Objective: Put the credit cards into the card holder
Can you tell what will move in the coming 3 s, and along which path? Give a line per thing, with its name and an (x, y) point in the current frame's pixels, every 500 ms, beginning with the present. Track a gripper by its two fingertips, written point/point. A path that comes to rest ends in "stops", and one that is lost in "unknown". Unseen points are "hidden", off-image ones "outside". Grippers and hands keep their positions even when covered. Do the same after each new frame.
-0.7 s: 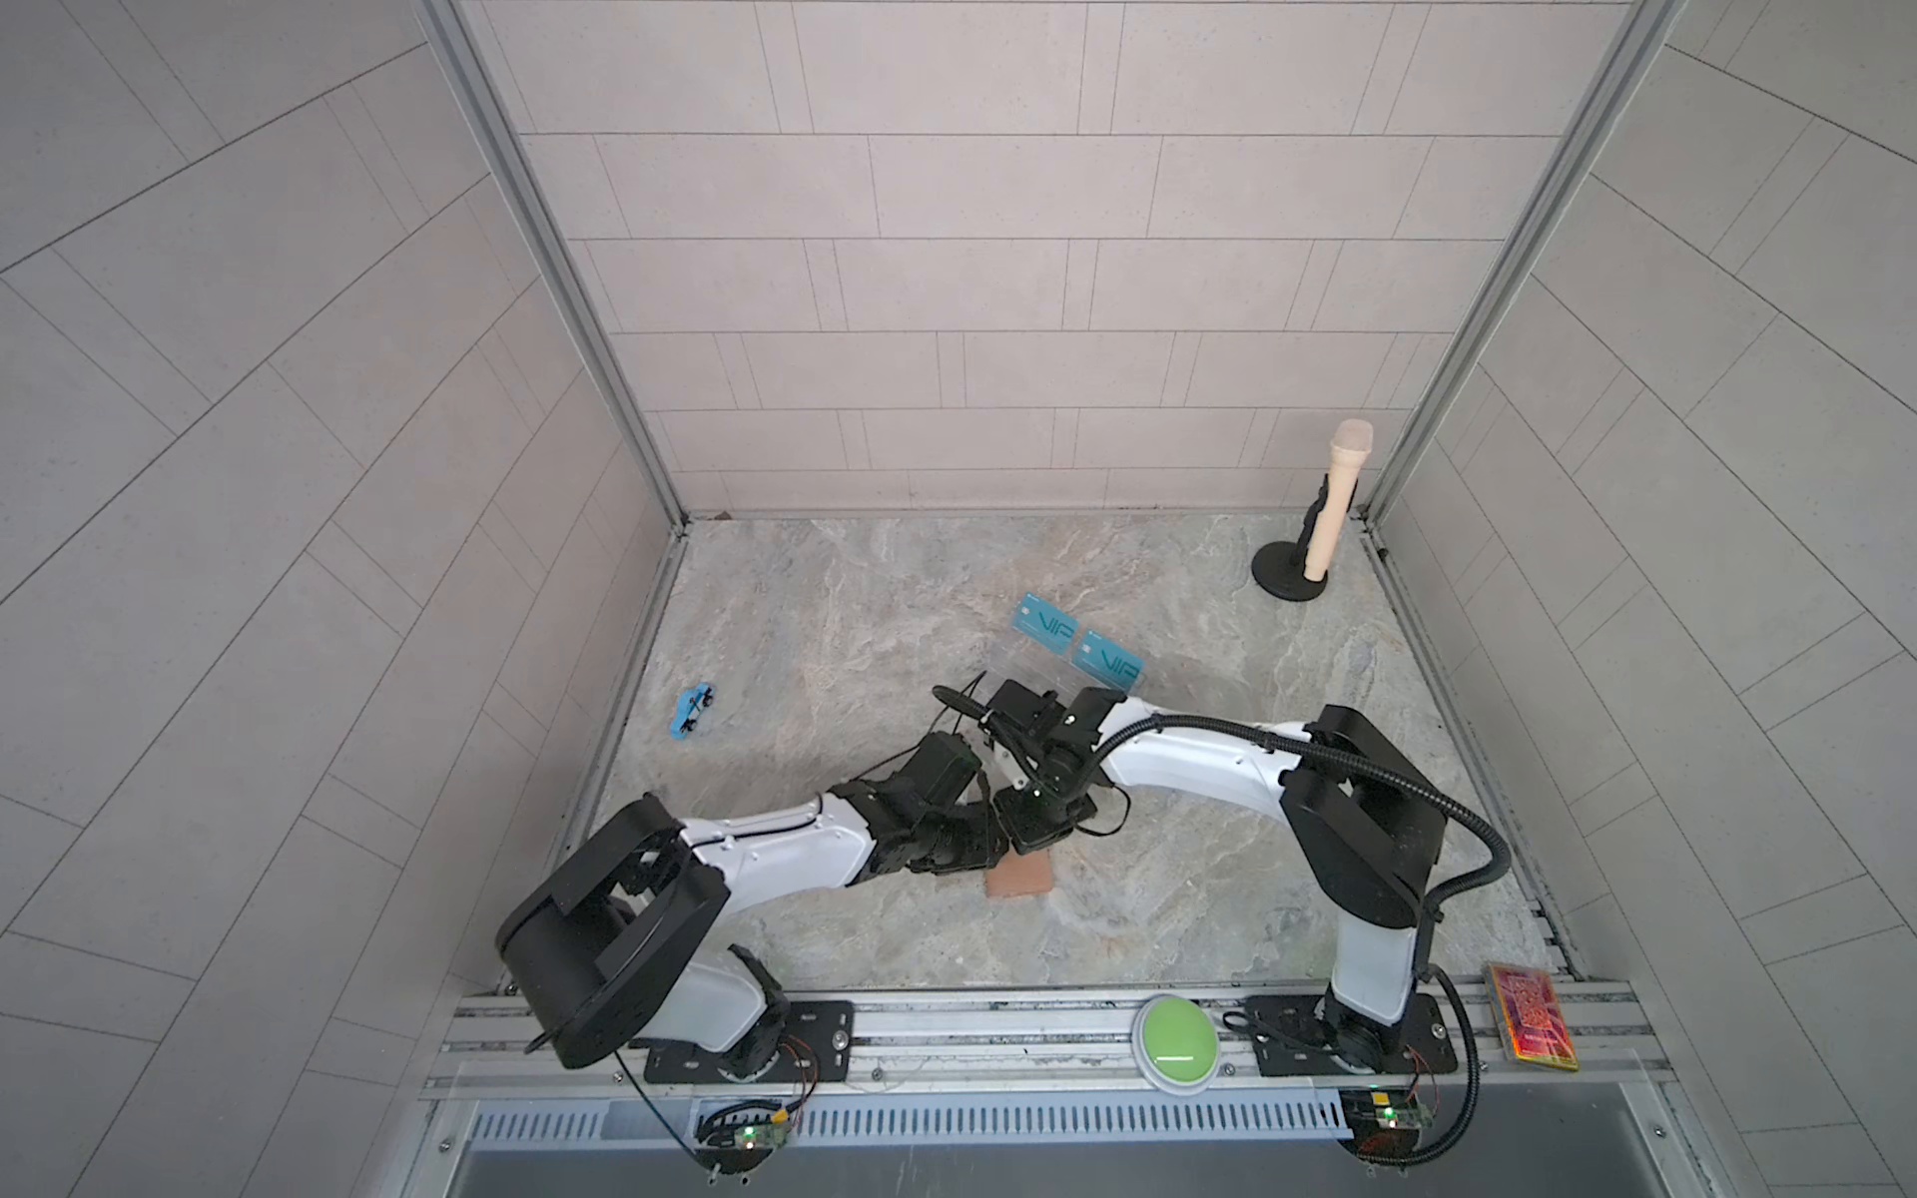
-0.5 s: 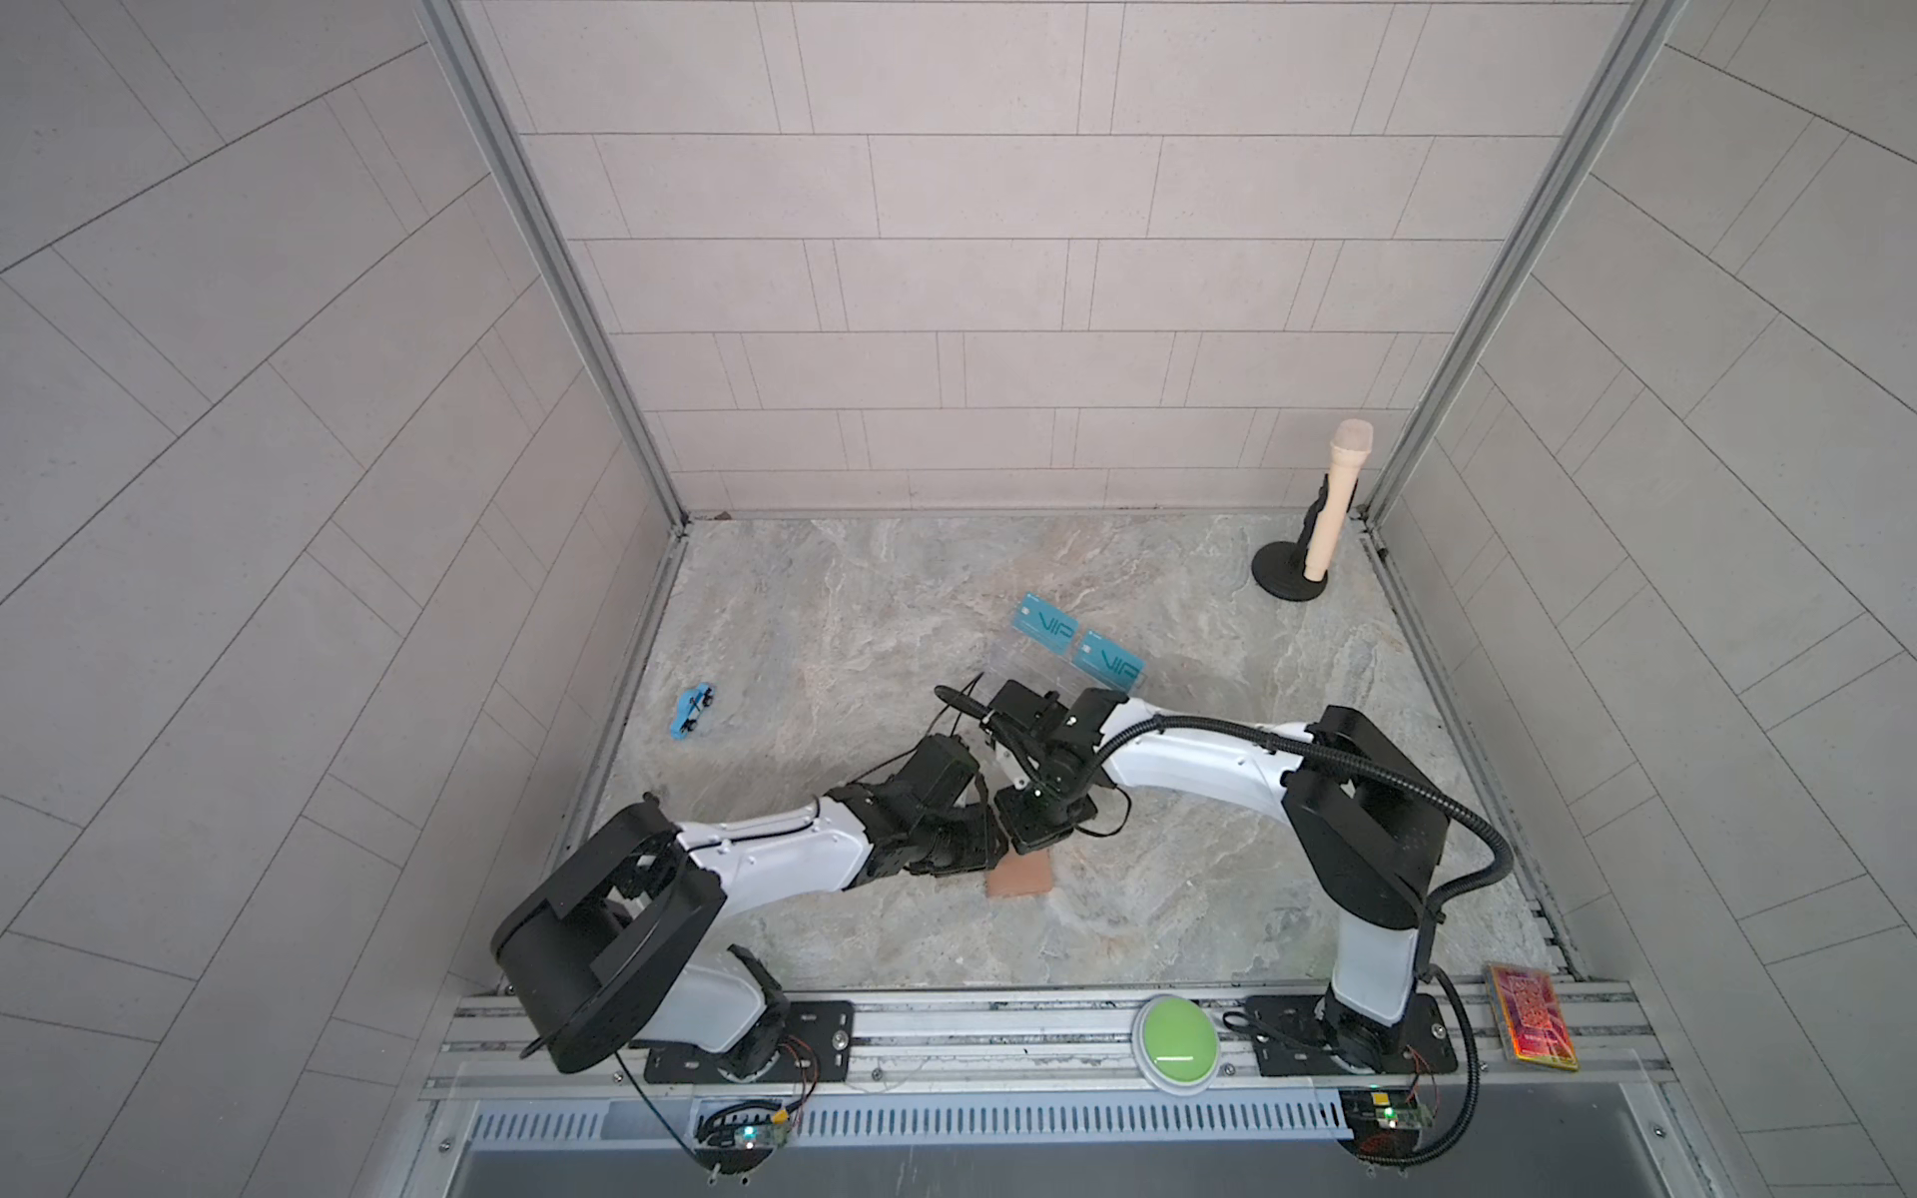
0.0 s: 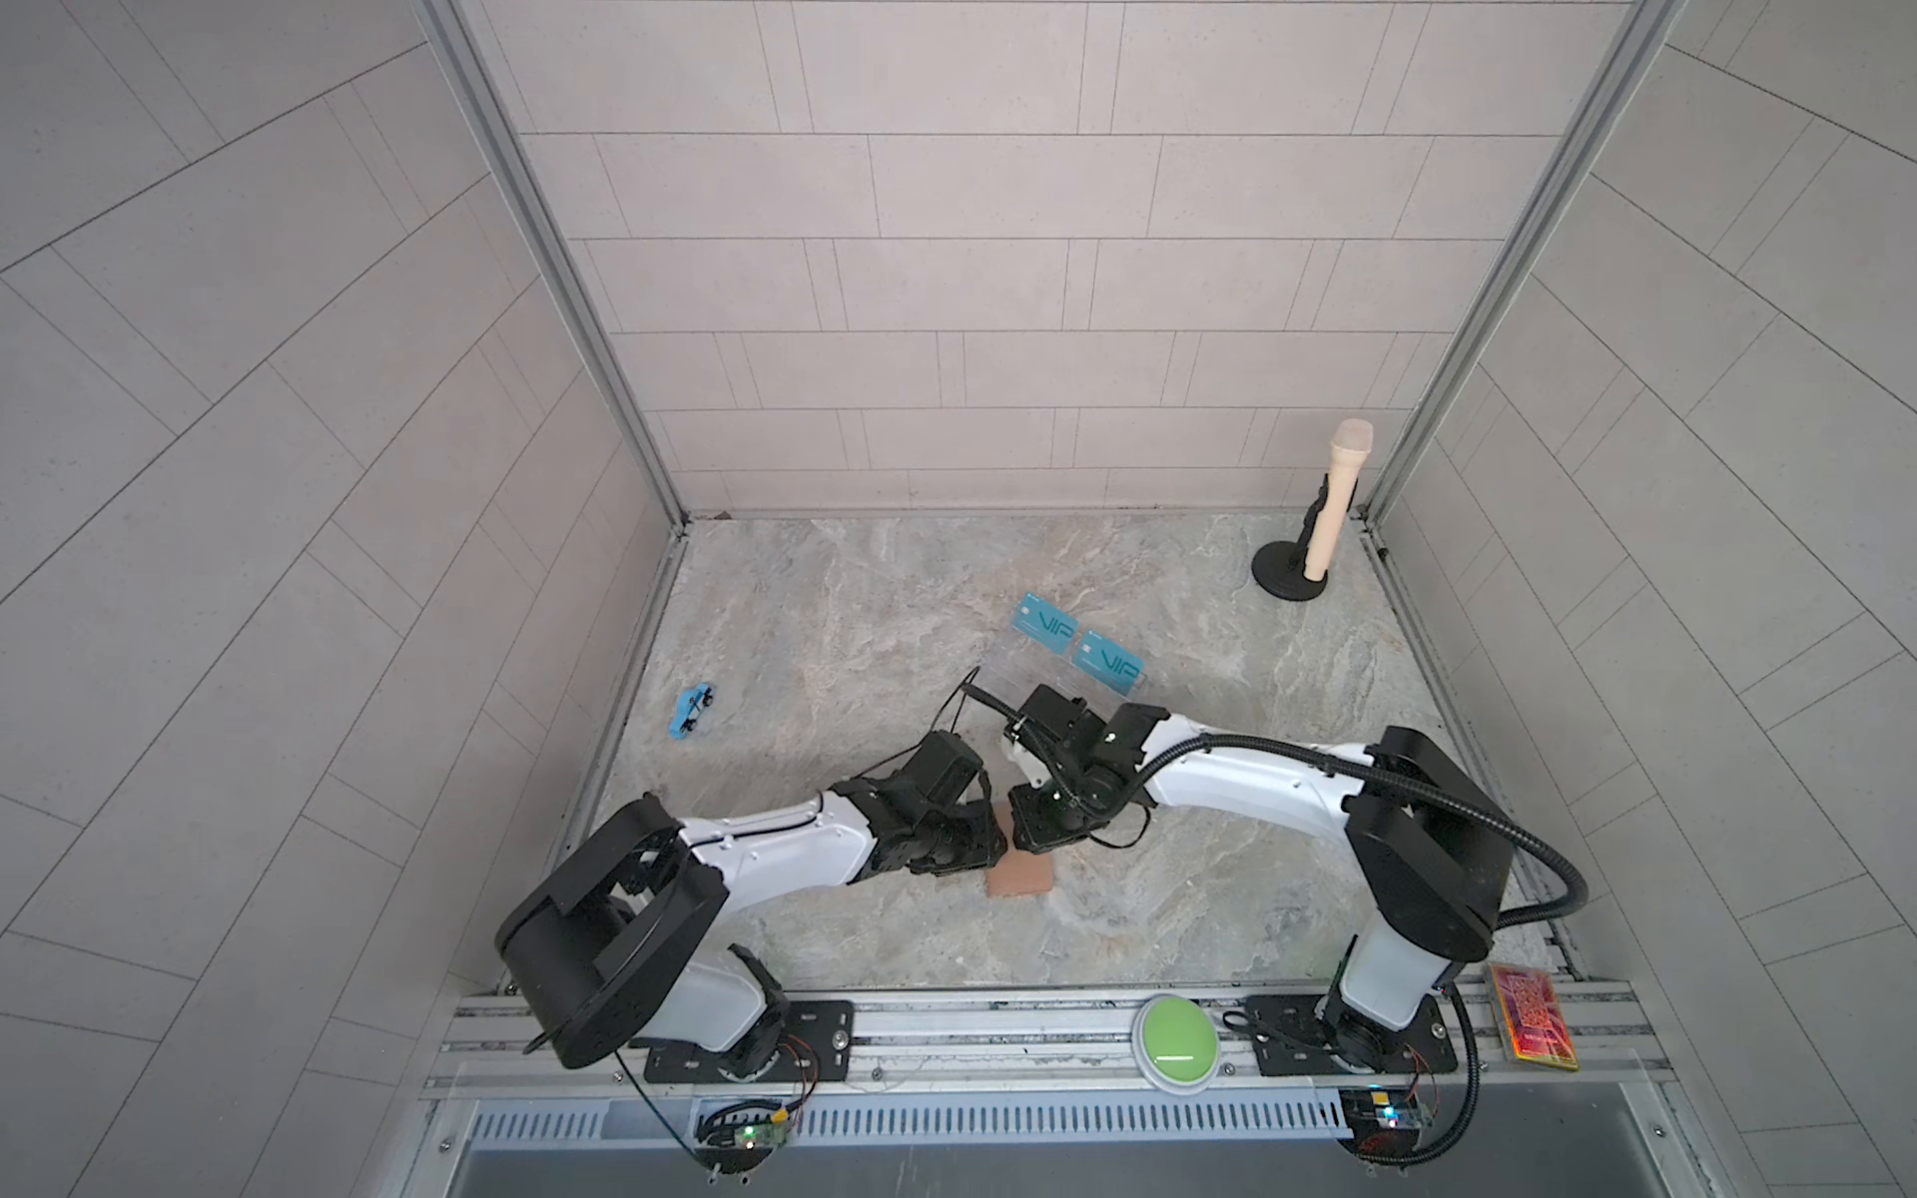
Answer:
left gripper: (997, 863)/(1003, 845) (997, 846)/(1009, 828) (832, 714)/(886, 703) (725, 732)/(820, 716) (709, 709)/(810, 692) (718, 692)/(815, 675) (728, 674)/(821, 659)
right gripper: (1024, 848)/(1015, 830) (1058, 805)/(1049, 782) (1151, 691)/(1203, 669) (1236, 681)/(1327, 678) (1248, 690)/(1346, 691) (1243, 684)/(1340, 685) (1237, 677)/(1333, 680)

